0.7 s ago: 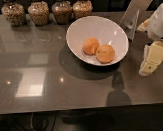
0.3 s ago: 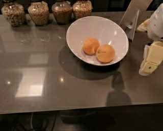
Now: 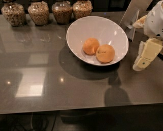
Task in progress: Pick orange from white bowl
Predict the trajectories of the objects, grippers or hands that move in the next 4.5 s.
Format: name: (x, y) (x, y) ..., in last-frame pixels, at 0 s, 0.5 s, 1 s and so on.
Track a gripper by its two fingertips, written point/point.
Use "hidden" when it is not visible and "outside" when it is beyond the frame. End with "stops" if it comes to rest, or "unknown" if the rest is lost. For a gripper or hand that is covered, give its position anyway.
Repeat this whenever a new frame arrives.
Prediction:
large orange: (105, 53) (105, 53) (105, 53) (105, 53) (105, 53) (105, 53) (105, 53) (106, 53) (107, 52) (110, 49)
robot gripper: (136, 69)/(133, 26) (118, 56)/(121, 19) (108, 53)/(114, 20) (103, 55)/(111, 26) (97, 57)/(108, 31) (97, 59)/(107, 36) (99, 61)/(108, 40) (100, 62)/(109, 44) (102, 62)/(111, 45) (104, 59)/(113, 42)

